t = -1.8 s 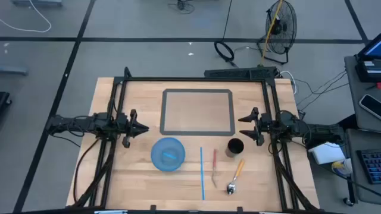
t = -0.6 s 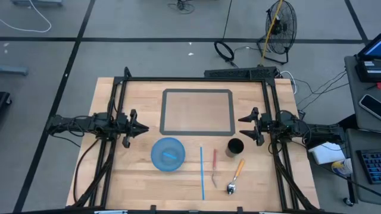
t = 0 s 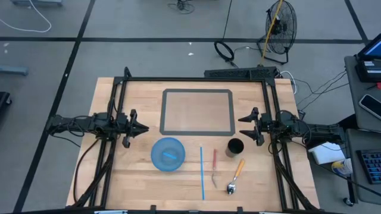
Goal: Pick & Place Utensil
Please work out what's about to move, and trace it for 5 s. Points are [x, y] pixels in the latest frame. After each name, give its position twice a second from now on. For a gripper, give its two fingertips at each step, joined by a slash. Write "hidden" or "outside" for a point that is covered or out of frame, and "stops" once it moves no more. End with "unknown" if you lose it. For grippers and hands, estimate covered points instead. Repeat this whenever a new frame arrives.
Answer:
robot's left gripper: [149, 129]/[148, 131] [149, 129]/[148, 131] [149, 129]/[148, 131] [144, 124]/[144, 126] [131, 114]/[130, 115] [133, 113]/[132, 114] [136, 105]/[136, 106] [139, 102]/[139, 102] [136, 107]/[136, 107] [137, 107]/[136, 108] [157, 118]/[157, 119]
robot's right gripper: [239, 132]/[237, 121] [241, 129]/[238, 120] [241, 122]/[239, 117] [245, 109]/[242, 107] [244, 111]/[242, 108] [244, 110]/[242, 108] [244, 110]/[242, 108] [243, 110]/[241, 108] [254, 109]/[248, 104] [238, 113]/[235, 106] [234, 115]/[231, 108]

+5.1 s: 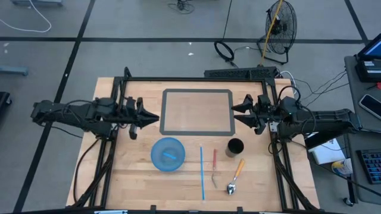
robot's left gripper: [160, 118]/[160, 119] [160, 129]/[159, 130] [158, 133]/[158, 134] [159, 131]/[158, 133] [159, 131]/[158, 133] [160, 136]/[160, 138] [163, 148]/[163, 150] [156, 142]/[157, 145] [156, 141]/[161, 146] [155, 141]/[159, 146] [154, 142]/[157, 146]
robot's right gripper: [234, 115]/[231, 108] [230, 123]/[227, 116] [227, 127]/[225, 120] [224, 130]/[223, 122] [222, 129]/[221, 120] [223, 136]/[222, 126] stops

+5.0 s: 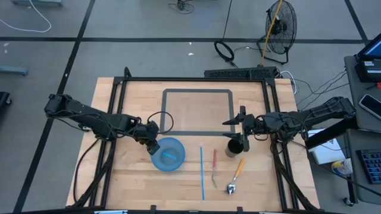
robot's left gripper: [154, 142]/[157, 146] [154, 142]/[158, 146] [156, 145]/[160, 150] [156, 145]/[160, 150] [157, 147]/[159, 149] [158, 147]/[158, 148] [158, 147]/[158, 147] [158, 147]/[158, 147] [158, 147]/[159, 148] [162, 149]/[162, 149] [171, 146]/[171, 146]

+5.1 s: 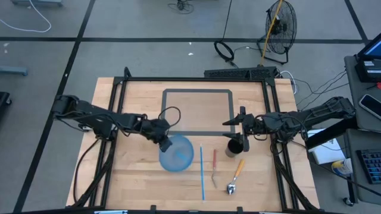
blue plastic bowl: [176, 153] [180, 143] [184, 124] [184, 108] [183, 99] [184, 99] [185, 99] [186, 99] [186, 106] stops
robot's left gripper: [172, 144]/[172, 144] [176, 134]/[176, 134] [179, 115]/[179, 115] [175, 100]/[176, 100] [175, 94]/[175, 94] [178, 93]/[178, 93] [178, 100]/[178, 100] [175, 94]/[175, 94] [176, 101]/[176, 101] stops

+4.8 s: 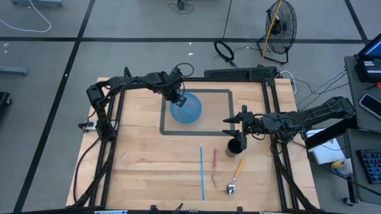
robot's left gripper: [175, 100]/[176, 101] [176, 100]/[176, 101] [175, 100]/[178, 101] [175, 100]/[177, 101] [175, 100]/[177, 102] [173, 99]/[178, 102] [172, 98]/[179, 103] [172, 98]/[179, 103] [174, 87]/[181, 92] [172, 76]/[178, 82] [168, 83]/[169, 94]

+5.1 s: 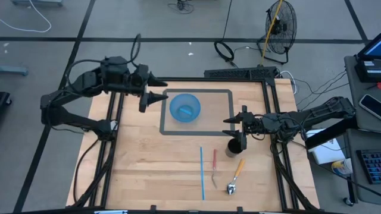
robot's left gripper: [168, 86]/[168, 97] [169, 100]/[170, 110] [169, 108]/[170, 117] [169, 105]/[170, 115] [169, 103]/[170, 112] [168, 102]/[171, 111] [165, 105]/[167, 114] [163, 105]/[164, 115] [162, 100]/[164, 110] stops
robot's right gripper: [222, 131]/[223, 122] [222, 133]/[223, 124] [227, 147]/[225, 141] [231, 165]/[229, 160] [241, 176]/[240, 172] [237, 177]/[237, 173] [234, 174]/[237, 173] [232, 179]/[235, 178] [233, 182]/[237, 182] [236, 178]/[239, 178] [231, 181]/[233, 180]

